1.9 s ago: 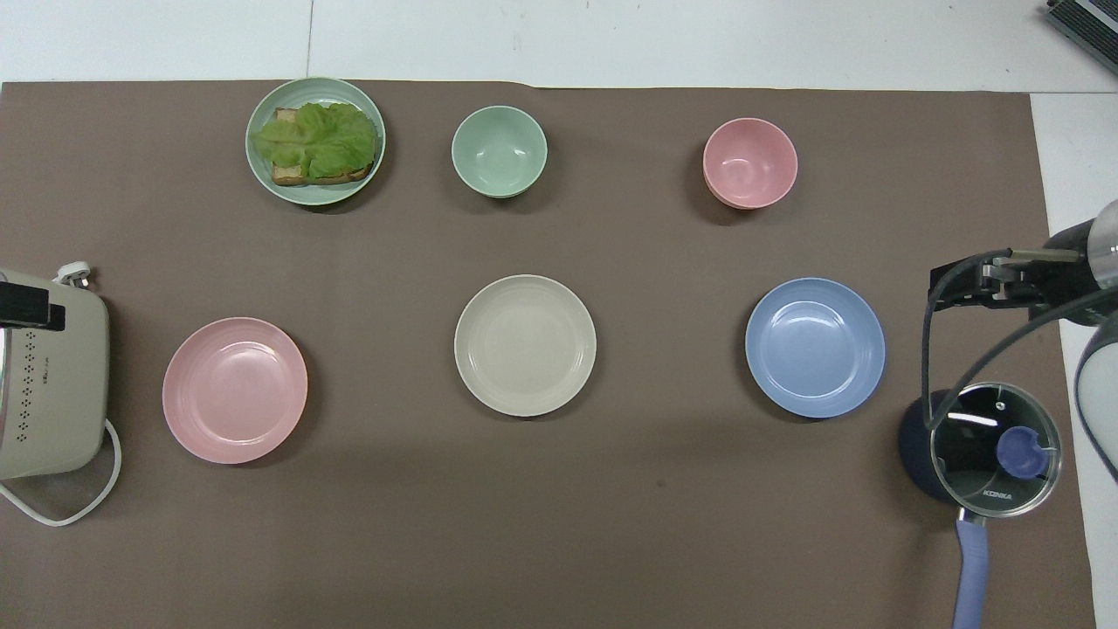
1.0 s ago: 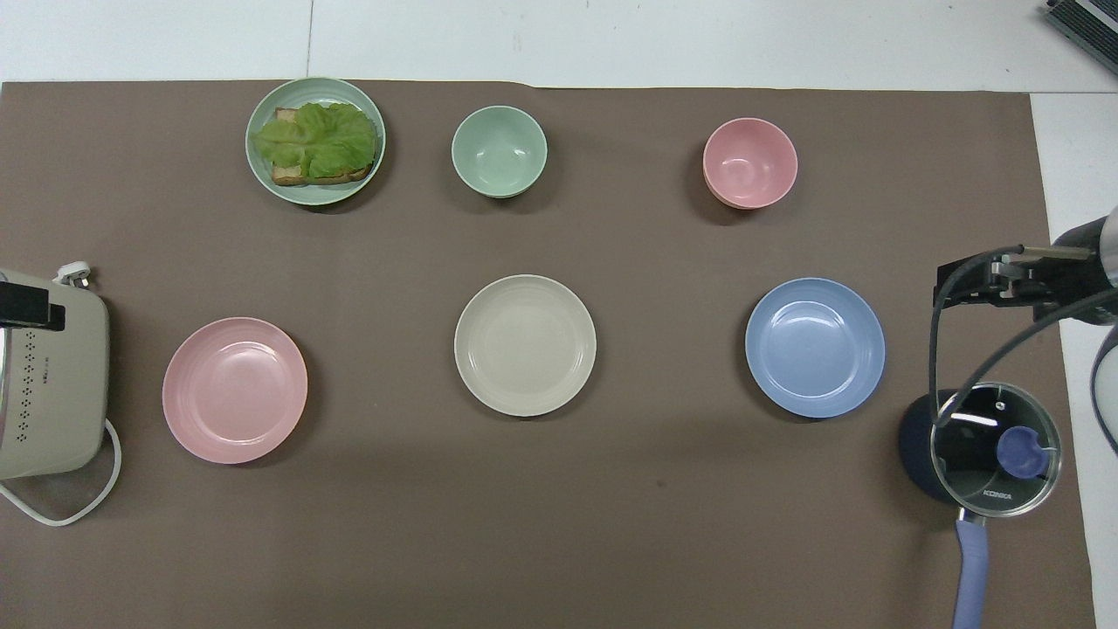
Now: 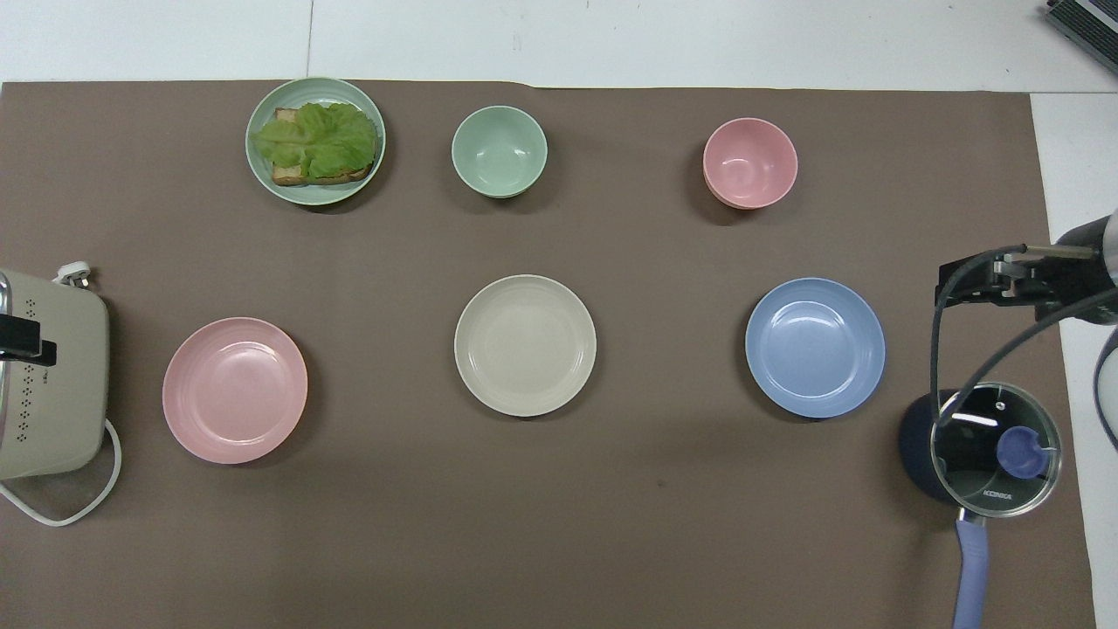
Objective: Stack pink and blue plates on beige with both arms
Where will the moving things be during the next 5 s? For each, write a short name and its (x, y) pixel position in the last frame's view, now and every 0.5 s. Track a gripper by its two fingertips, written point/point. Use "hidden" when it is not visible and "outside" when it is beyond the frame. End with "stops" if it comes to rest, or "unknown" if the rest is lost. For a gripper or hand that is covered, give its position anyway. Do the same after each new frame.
pink plate: (234, 390) (234, 390) (234, 390) (234, 390) (234, 390) (237, 390) (240, 392) (242, 396) (302, 397) (413, 370) (499, 338)
robot's left gripper: (43, 354)/outside (132, 360)/(52, 374) (186, 378)/(116, 390) (203, 388)/(137, 399) (187, 393)/(122, 404) (189, 399)/(153, 405) (171, 400)/(166, 400) (159, 400)/(155, 401) (210, 397)/(206, 397) (341, 378)/(337, 379) (432, 352)/(429, 353)

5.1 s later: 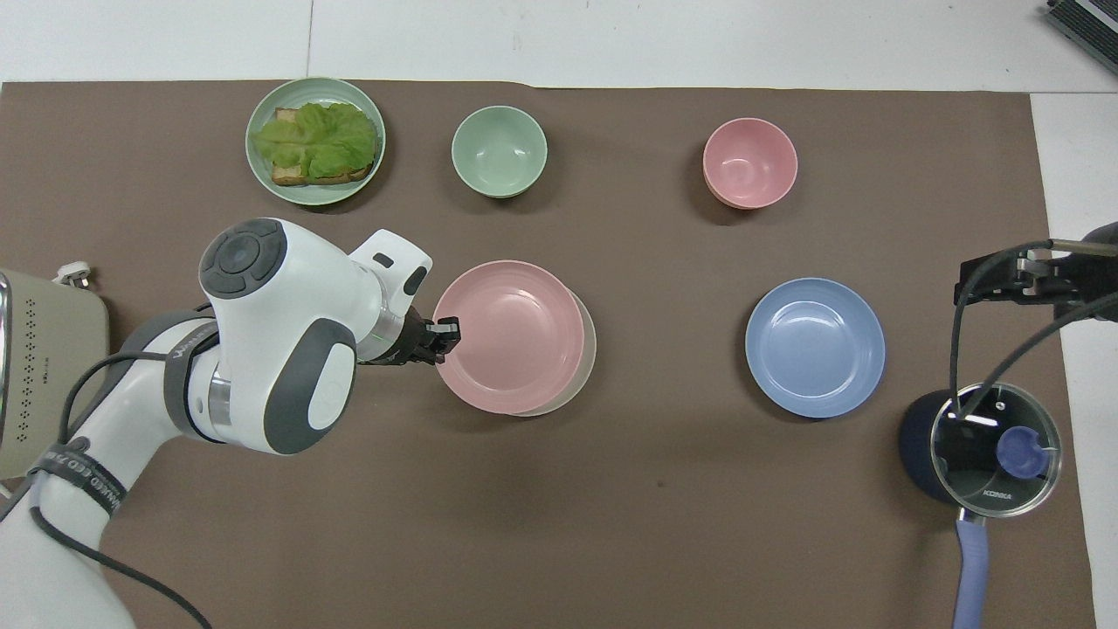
robot's left gripper: (438, 352)/(435, 352) (455, 352)/(451, 353) (461, 359)/(458, 360) (482, 348)/(431, 362) (424, 332)/(359, 343) (264, 287)/(191, 297) (153, 263)/(67, 274) (87, 271)/outside stops
robot's right gripper: (1057, 311)/(962, 296) (1062, 312)/(967, 295) (1062, 312)/(967, 295) (1062, 312)/(967, 295) (1062, 312)/(967, 295) (1072, 304)/(978, 287) (1073, 288)/(979, 270) (1036, 281)/(950, 267) (979, 308)/(906, 300) (953, 325)/(887, 319) (922, 341)/(860, 338)

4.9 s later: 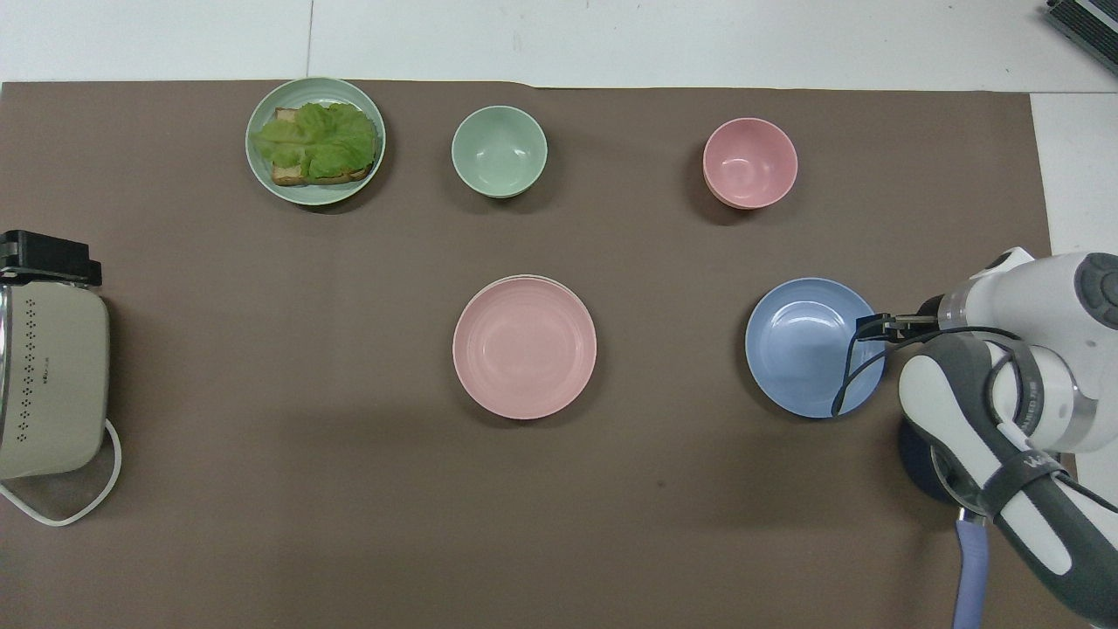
blue plate: (814, 348) (814, 348) (812, 341) (782, 341) (697, 340) (596, 325) (544, 337) (533, 342) (519, 344) stops
robot's right gripper: (924, 339)/(863, 336) (901, 348)/(859, 346) (881, 344)/(877, 344) (862, 345)/(859, 344) (766, 349)/(763, 349) (674, 343)/(671, 342) (621, 354)/(619, 353) (608, 362)/(605, 361) (591, 363)/(589, 362) stops

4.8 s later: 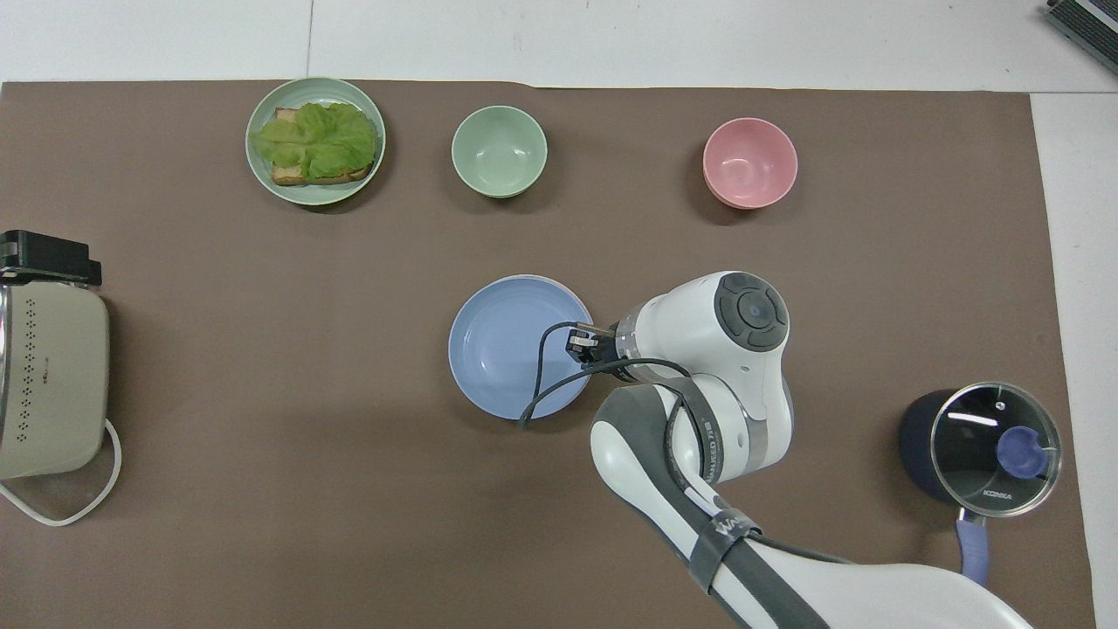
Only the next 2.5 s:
robot's right gripper: (593, 367)/(586, 365) (623, 356)/(579, 340) (755, 318)/(690, 296) (930, 316)/(849, 300) (1014, 320)/(919, 304) (1016, 303)/(920, 286)

